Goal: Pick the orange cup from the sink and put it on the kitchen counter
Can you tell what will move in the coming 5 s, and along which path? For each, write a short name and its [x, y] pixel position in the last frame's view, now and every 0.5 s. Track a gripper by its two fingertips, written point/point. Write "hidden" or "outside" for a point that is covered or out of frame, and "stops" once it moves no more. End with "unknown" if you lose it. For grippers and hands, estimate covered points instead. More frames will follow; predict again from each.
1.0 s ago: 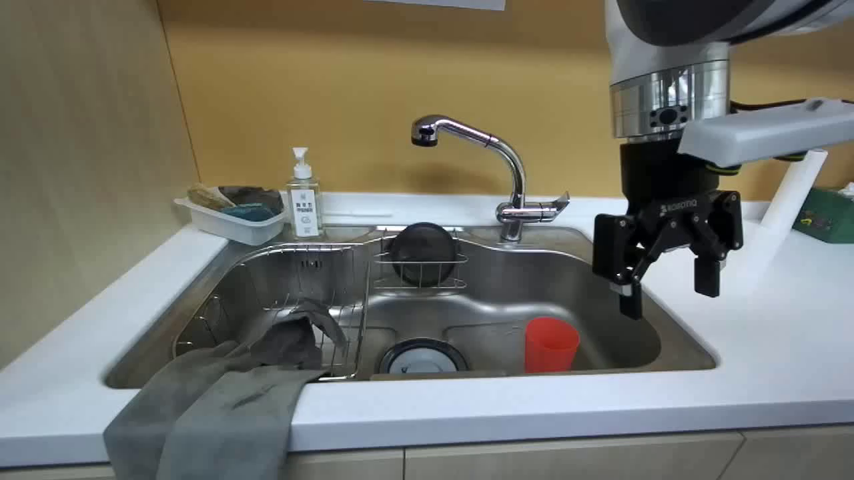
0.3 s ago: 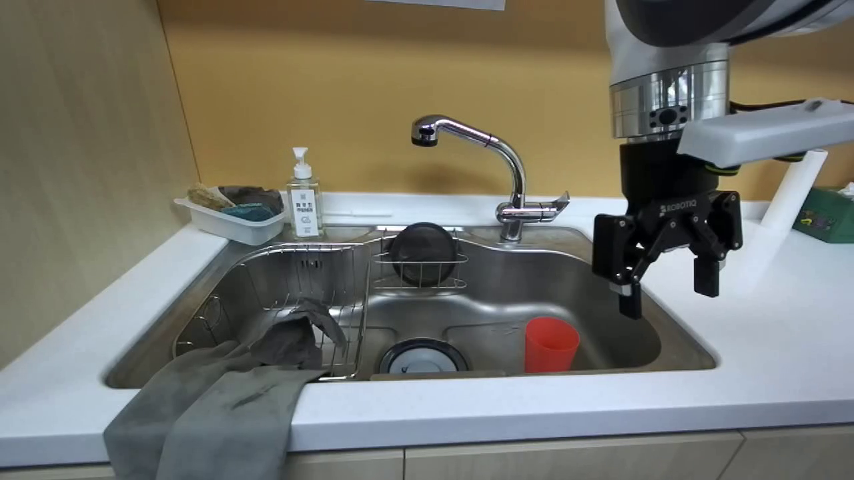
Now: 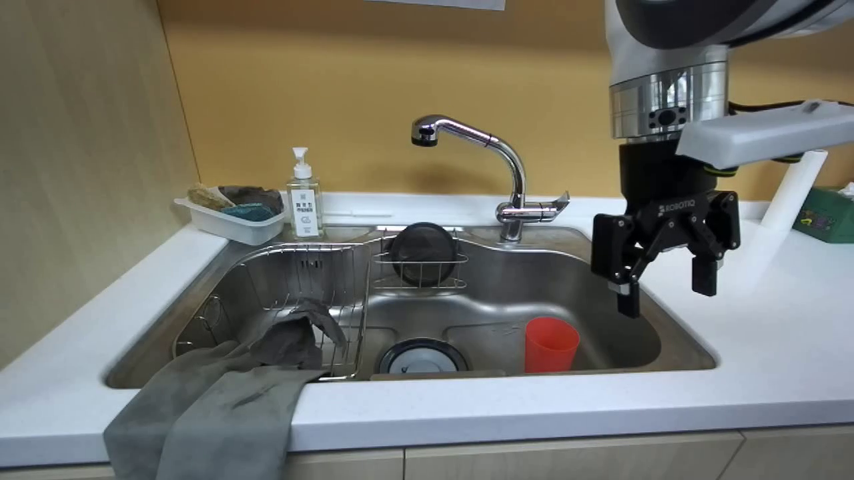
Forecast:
orange plastic cup: [550, 355] [550, 355] [550, 355] [550, 355] [550, 355] [550, 355] [550, 355] [551, 357] [574, 337] [610, 288] [645, 262]
gripper: [700, 291]/[632, 311] [655, 277]/[596, 292] [615, 284]/[562, 297] [591, 302]/[541, 312] [602, 323]/[552, 328] [598, 344]/[548, 345] [589, 361]/[559, 361] [575, 362]/[572, 362] [593, 340]/[591, 341] [638, 274]/[636, 274] [689, 245]/[687, 245]

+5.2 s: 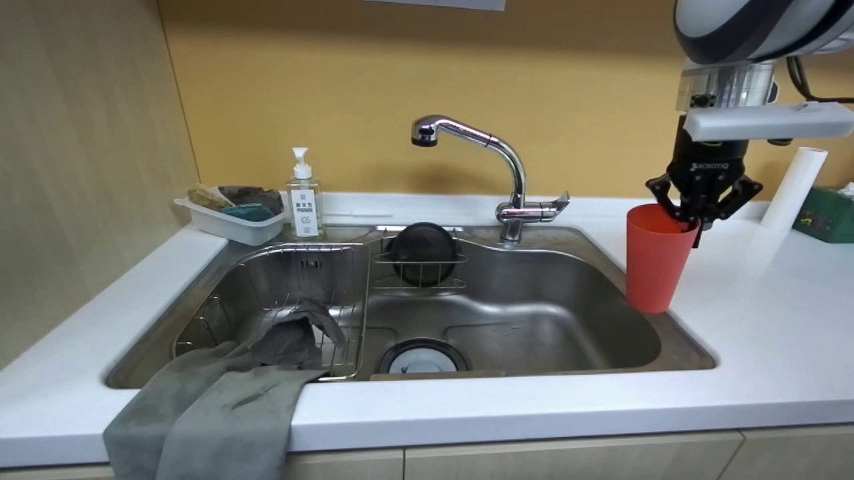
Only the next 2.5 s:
orange plastic cup: [658, 256] [692, 268] [706, 271] [710, 270] [714, 270] [718, 269]
gripper: [690, 246]/[687, 246] [726, 261]/[723, 260] [744, 265]/[741, 265] [744, 266]/[742, 266] [756, 268]/[743, 264] [773, 259]/[724, 247]

